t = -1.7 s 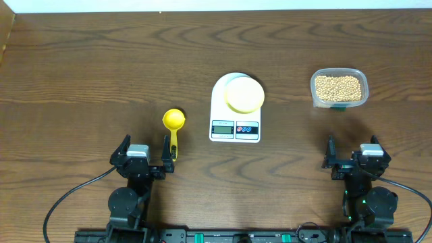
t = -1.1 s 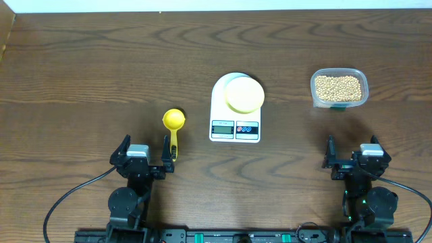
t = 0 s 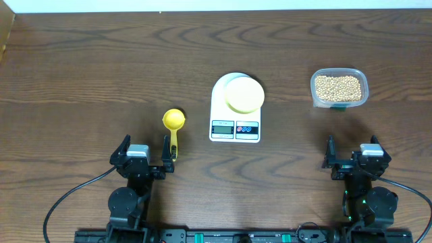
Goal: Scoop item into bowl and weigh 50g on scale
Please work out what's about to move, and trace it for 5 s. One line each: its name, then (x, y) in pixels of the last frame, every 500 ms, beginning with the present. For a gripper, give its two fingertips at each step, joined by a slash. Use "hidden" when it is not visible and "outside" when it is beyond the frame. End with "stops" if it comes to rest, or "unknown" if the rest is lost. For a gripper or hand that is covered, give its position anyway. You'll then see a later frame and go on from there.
robot's left gripper: (131, 136)/(166, 138) (131, 136)/(166, 138) (131, 136)/(166, 138) (131, 136)/(166, 138) (131, 136)/(166, 138) (130, 135)/(165, 137) (129, 134)/(164, 134) (132, 114)/(167, 114) (131, 108)/(166, 104) (127, 116)/(161, 109) (130, 118)/(162, 112)

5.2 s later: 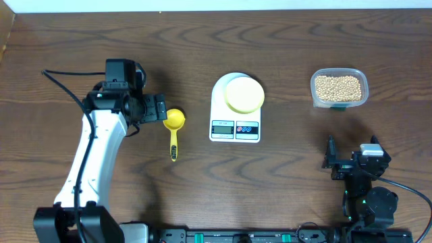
robot's left gripper: (129, 113)/(162, 109) (131, 113)/(163, 113) (133, 109)/(165, 110) (139, 116)/(168, 118) (144, 119)/(173, 122) (145, 115)/(173, 118) (145, 113)/(173, 116) (147, 117)/(175, 121) (147, 117)/(175, 121) (148, 117)/(174, 121) (154, 117)/(168, 119)

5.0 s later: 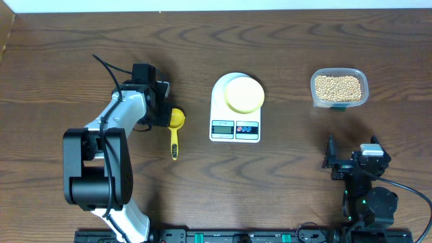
yellow measuring scoop: (174, 128) (171, 126) (171, 125) (171, 120) (169, 110) (169, 104) (170, 99) stops
robot's left gripper: (154, 117)/(168, 119) (160, 117)/(162, 117) (161, 116)/(162, 116) (159, 110)/(160, 110) (157, 99)/(158, 99) (156, 91)/(158, 92) (156, 87)/(157, 87) stops
robot's right gripper: (331, 137)/(371, 137) (331, 137)/(371, 137) (331, 137)/(371, 137) (331, 137)/(371, 137) (331, 137)/(371, 137) (331, 137)/(371, 137) (331, 137)/(371, 137) (331, 137)/(371, 137) (334, 133)/(375, 134) (353, 128)/(396, 136) (355, 127)/(399, 136)

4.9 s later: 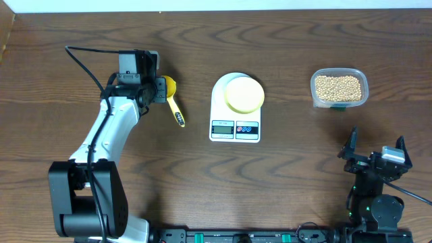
robot's right gripper: (356, 128)/(399, 137) (353, 116)/(395, 123) (340, 91)/(380, 91) (334, 91)/(372, 86) (329, 89)/(364, 80) (325, 83)/(357, 73) (323, 83)/(354, 72) (324, 85)/(354, 72) (323, 84)/(352, 71) (322, 75)/(347, 62) (322, 71)/(344, 57)

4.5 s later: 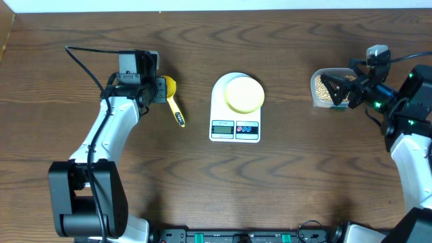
robot's right gripper: (322, 75)/(347, 62) (322, 71)/(344, 57) (320, 72)/(341, 57) (320, 70)/(340, 56) (309, 70)/(328, 55) (303, 65)/(320, 50) (292, 61)/(309, 48) (273, 60)/(290, 46) (261, 49)/(275, 36) (249, 54)/(262, 40) (240, 57)/(254, 42)

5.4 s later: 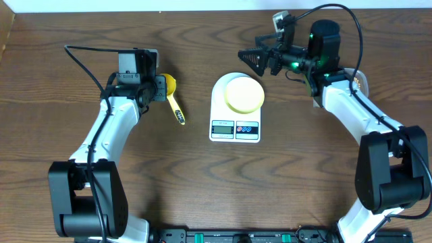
yellow measuring scoop: (169, 94) (168, 87) (167, 79) (167, 71) (169, 62) (173, 53) (178, 51) (180, 51) (180, 50) stops
robot's left gripper: (155, 83)/(156, 83) (155, 81)/(156, 81) (151, 70)/(152, 70) (148, 64)/(150, 64) (149, 61)/(149, 60) (159, 53)/(160, 52) (164, 53)/(164, 52) (167, 53)/(168, 52) stops
robot's right gripper: (239, 54)/(254, 41) (227, 53)/(246, 41) (225, 48)/(247, 36) (215, 48)/(237, 33) (213, 42)/(235, 26) (210, 43)/(228, 27) (208, 47)/(223, 33) (208, 51)/(218, 43) (198, 64)/(207, 55) (197, 56)/(208, 45) (195, 49)/(206, 38)

